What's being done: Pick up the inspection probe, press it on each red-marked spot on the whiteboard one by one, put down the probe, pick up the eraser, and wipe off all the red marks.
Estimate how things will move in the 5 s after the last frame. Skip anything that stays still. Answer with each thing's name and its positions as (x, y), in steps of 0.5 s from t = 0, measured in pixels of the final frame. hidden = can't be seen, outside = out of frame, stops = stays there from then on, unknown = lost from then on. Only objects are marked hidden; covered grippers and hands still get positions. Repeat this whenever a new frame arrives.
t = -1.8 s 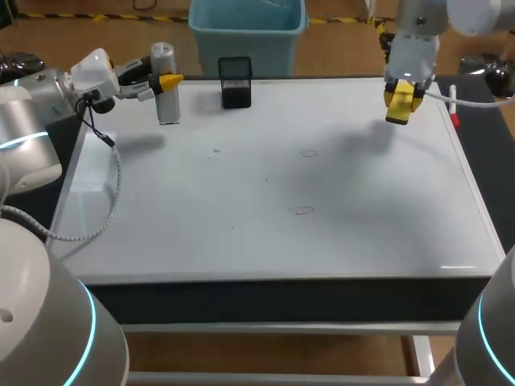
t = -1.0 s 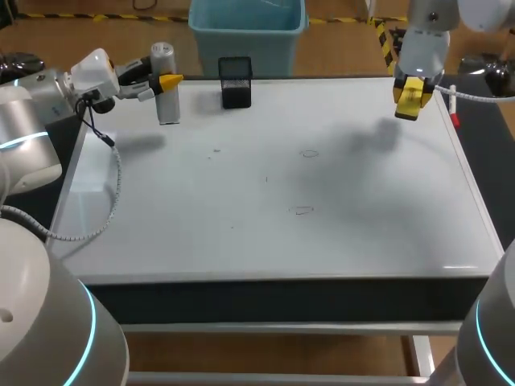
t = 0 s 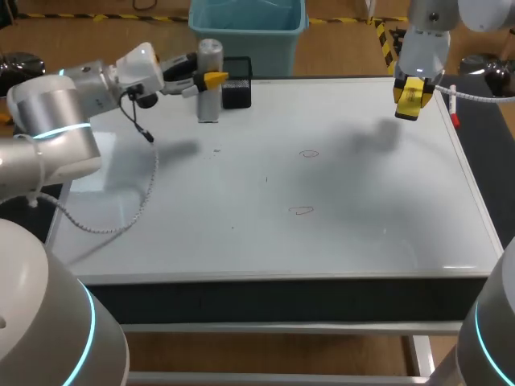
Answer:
gray cylindrical inspection probe: (209, 81) (241, 88) (273, 94) (301, 102) (311, 111) (314, 117) (313, 119) (311, 120) (311, 112) (293, 99) (248, 91)
robot's left gripper: (216, 63) (259, 63) (292, 71) (312, 84) (322, 95) (326, 100) (324, 108) (321, 108) (322, 99) (303, 85) (256, 76)

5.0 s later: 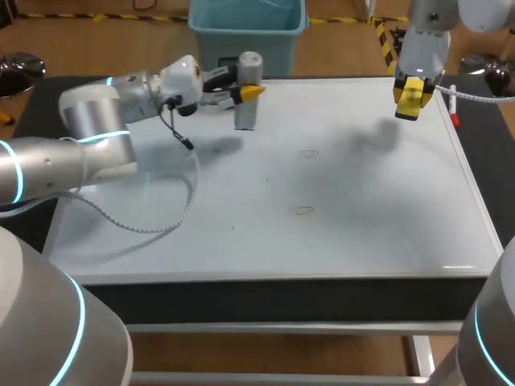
gray cylindrical inspection probe: (248, 91) (221, 90) (205, 89) stops
yellow whiteboard eraser: (410, 98) (410, 98) (408, 99) (381, 115) (342, 138) (324, 148) (316, 150) (308, 153) (319, 148) (335, 142) (356, 130)
robot's left gripper: (256, 76) (218, 74) (210, 72) stops
robot's right gripper: (411, 101) (411, 101) (411, 101) (379, 117) (340, 143) (318, 151) (306, 156) (309, 155) (312, 155) (334, 145) (354, 134)

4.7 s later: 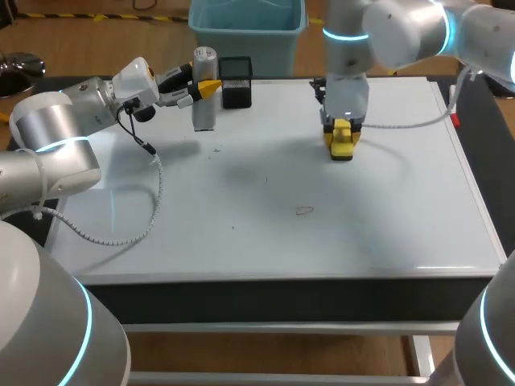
gray cylindrical inspection probe: (204, 89) (204, 89) (204, 89) (205, 89) (213, 90) (263, 109) (299, 135) (313, 157) (315, 170) (312, 173) (311, 173)
yellow whiteboard eraser: (341, 139) (366, 124) (390, 109) stops
robot's left gripper: (210, 72) (210, 72) (210, 72) (210, 72) (220, 74) (274, 93) (311, 119) (328, 142) (328, 154) (324, 158) (321, 161)
robot's right gripper: (343, 142) (369, 124) (391, 111) stops

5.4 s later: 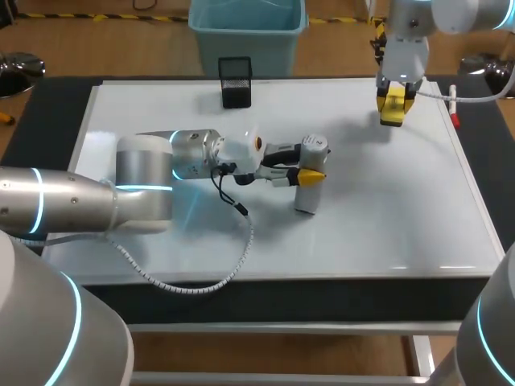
gray cylindrical inspection probe: (311, 175) (304, 160) (265, 133) (230, 113) (214, 105) stops
yellow whiteboard eraser: (394, 106) (394, 106) (394, 106) (394, 106) (394, 106) (390, 106) (363, 134) (337, 173) (321, 195) (308, 204) (295, 213)
robot's left gripper: (321, 161) (314, 146) (272, 116) (232, 96) (219, 88) (214, 88) stops
robot's right gripper: (394, 108) (394, 108) (394, 108) (394, 108) (394, 108) (394, 108) (363, 131) (345, 172) (319, 207) (305, 218) (298, 216)

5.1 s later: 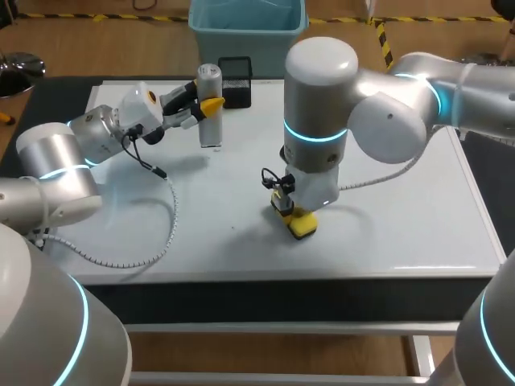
yellow whiteboard eraser: (293, 215) (307, 205) (327, 195) (321, 193) (310, 198) (306, 204) (302, 209) (319, 193) (337, 178) (339, 164) (332, 153)
robot's right gripper: (298, 216) (308, 209) (333, 195) (326, 190) (310, 206) (300, 213) (306, 212) (327, 197) (341, 186) (351, 161) (351, 160)

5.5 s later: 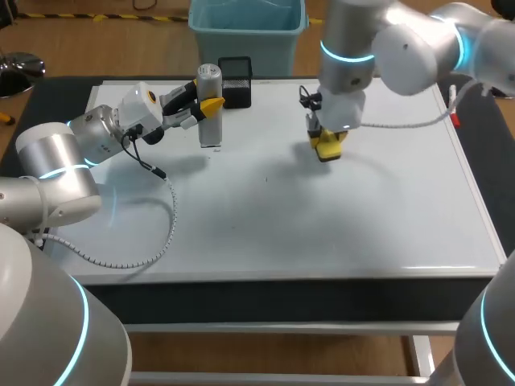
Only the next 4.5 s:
gray cylindrical inspection probe: (210, 105) (210, 105) (210, 105) (210, 105) (210, 105) (210, 105) (210, 105) (210, 105) (207, 94) (201, 65)
yellow whiteboard eraser: (325, 142) (315, 129) (310, 124) stops
robot's left gripper: (214, 88) (214, 88) (214, 88) (214, 88) (214, 88) (214, 88) (214, 88) (214, 88) (214, 88) (208, 53)
robot's right gripper: (327, 142) (316, 129) (312, 125) (312, 126) (320, 110) (340, 79) (355, 51) (360, 46) stops

